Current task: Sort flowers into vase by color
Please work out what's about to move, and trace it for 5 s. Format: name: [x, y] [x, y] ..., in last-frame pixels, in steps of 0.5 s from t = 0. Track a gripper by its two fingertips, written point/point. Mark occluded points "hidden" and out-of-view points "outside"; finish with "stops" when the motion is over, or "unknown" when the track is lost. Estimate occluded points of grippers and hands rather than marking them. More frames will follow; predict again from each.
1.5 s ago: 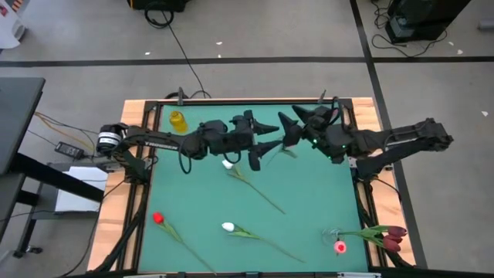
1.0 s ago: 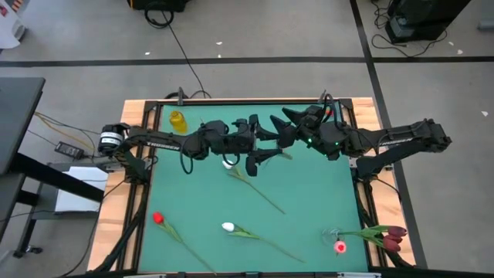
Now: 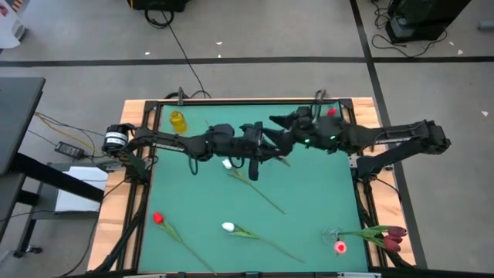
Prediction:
pink tulip: [277, 151] [276, 145] [274, 139] [273, 137] [270, 138] [284, 134] [294, 148] [305, 159] [323, 169] [341, 179] [355, 188]
robot's left gripper: [284, 152]/[284, 152] [284, 151]/[284, 152] [274, 124]/[274, 124] [273, 119]/[273, 119] [273, 120]/[274, 125] [234, 110]/[235, 121] [214, 135]/[214, 146] [214, 140]/[213, 152] stops
robot's right gripper: [262, 129]/[270, 118] [282, 125]/[284, 113] [289, 150]/[290, 136] [269, 145]/[273, 132] [270, 137]/[270, 137] [283, 133]/[283, 133] [295, 151]/[295, 151] [302, 163]/[302, 162] [322, 171]/[322, 171] [349, 177]/[349, 177] [355, 189]/[354, 189]

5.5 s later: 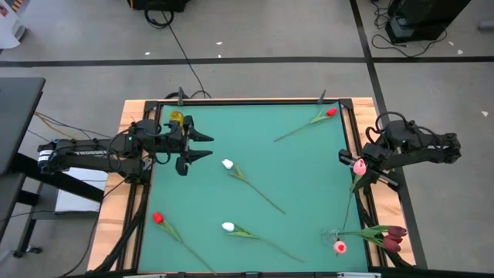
pink tulip: [353, 192] [351, 196] [352, 199] [350, 204] [347, 214] [349, 221] [351, 220] stops
robot's right gripper: [352, 192]/[352, 192] [351, 196]/[351, 196] [349, 201]/[349, 201] [350, 203]/[350, 203] [351, 216]/[349, 215] [352, 225]/[347, 222] [378, 226]/[353, 219] [348, 191]/[330, 171] [280, 155]/[280, 141] [249, 161]/[253, 152] [245, 180]/[249, 171]

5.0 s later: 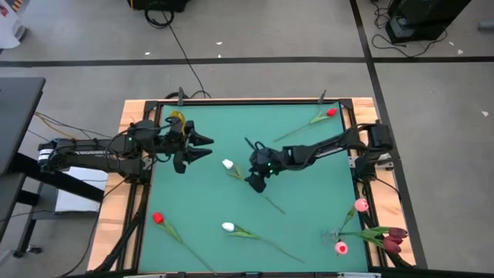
white tulip: [250, 184] [250, 184] [248, 179] [230, 156] [221, 129] [216, 103] [206, 81] [190, 75] [181, 84] [179, 95] [178, 98]
robot's left gripper: [214, 142]/[212, 151] [214, 138]/[214, 147] [213, 138]/[215, 146] [204, 137]/[206, 145] [175, 126]/[177, 133] [179, 123]/[182, 130] [180, 121]/[183, 129] [173, 114]/[178, 121] [169, 110]/[175, 116] [174, 97]/[180, 103] [177, 90]/[183, 95]
robot's right gripper: [245, 180]/[249, 171] [245, 186]/[247, 178] [245, 179]/[245, 179] [227, 155]/[228, 155] [213, 132]/[213, 131] [207, 103]/[207, 103] [212, 76]/[212, 76] [188, 73]/[188, 73] [182, 84]/[182, 84] [179, 99]/[179, 99] [181, 103]/[181, 103]

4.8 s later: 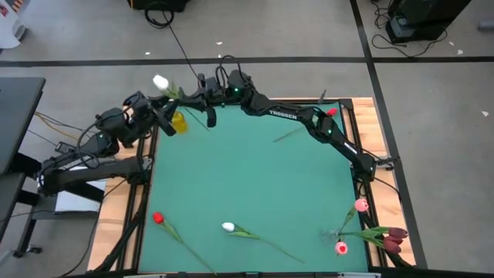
white tulip: [179, 100] [177, 95] [171, 90] [167, 85] [167, 83] [164, 81] [164, 82] [164, 81] [164, 83] [168, 91] [167, 93]
robot's left gripper: [174, 93]/[180, 99] [179, 91]/[180, 92] [172, 85]/[173, 85] [172, 79]/[173, 80] [171, 78]/[171, 79] [162, 74]/[163, 75] [164, 75]/[165, 75] [162, 71]/[163, 71] [165, 78]/[165, 78] [166, 86]/[169, 88] [158, 107]/[170, 111]
robot's right gripper: [180, 101]/[180, 101] [182, 98]/[182, 97] [192, 91]/[191, 88] [196, 93]/[195, 91] [199, 92]/[197, 90] [202, 88]/[201, 85] [202, 89]/[201, 86] [202, 89]/[201, 86] [203, 88]/[202, 86] [206, 93]/[207, 92] [231, 100]/[236, 99]

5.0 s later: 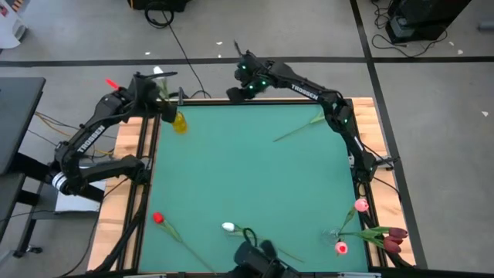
red tulip: [309, 124] [309, 124] [309, 124] [309, 124] [309, 124] [309, 124] [309, 124] [309, 124] [309, 125] [310, 127] [283, 116]
robot's left gripper: [158, 107]/[170, 111] [145, 109]/[159, 112] [138, 108]/[152, 109] [141, 108]/[154, 111] [149, 117]/[158, 125] [152, 115]/[161, 124] [161, 116]/[169, 125] [161, 115]/[170, 122] stops
robot's right gripper: [231, 100]/[236, 99] [280, 101]/[286, 100] [286, 112]/[292, 113] [260, 114]/[266, 115] [263, 150]/[269, 152] [275, 171]/[281, 175] [282, 144]/[286, 149] [299, 126]/[302, 131] [306, 121]/[309, 126] [307, 126]/[309, 129] [286, 119]/[286, 119]

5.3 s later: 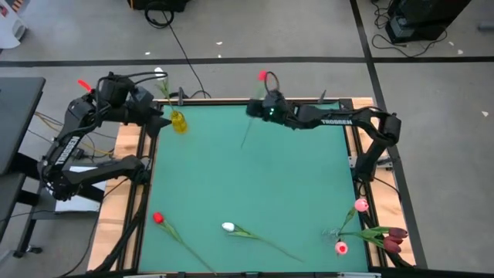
white tulip: [168, 93] [168, 93] [168, 93] [168, 93] [168, 93] [168, 93] [168, 93] [176, 91] [189, 86] [189, 84] [167, 94]
red tulip: [254, 107] [226, 112] [226, 116] [226, 121] [214, 113] [177, 101] [159, 97] [159, 95] [159, 95] [158, 96] [155, 95]
robot's left gripper: [163, 114]/[171, 122] [177, 113]/[180, 122] [214, 113]/[214, 124] [231, 114]/[231, 125] [230, 119]/[230, 119] [175, 102]/[176, 103] [159, 91]/[160, 91] [155, 82]/[155, 82] [157, 87]/[158, 87] [159, 90]/[160, 91] [150, 86]/[151, 86]
robot's right gripper: [254, 108]/[255, 108] [223, 117]/[223, 117] [222, 125]/[222, 125] [222, 131]/[222, 130] [222, 131]/[221, 128] [222, 127]/[224, 123] [223, 126]/[224, 122] [223, 127]/[224, 122] [223, 123]/[225, 119] [224, 122]/[226, 118] [225, 117]/[227, 113]

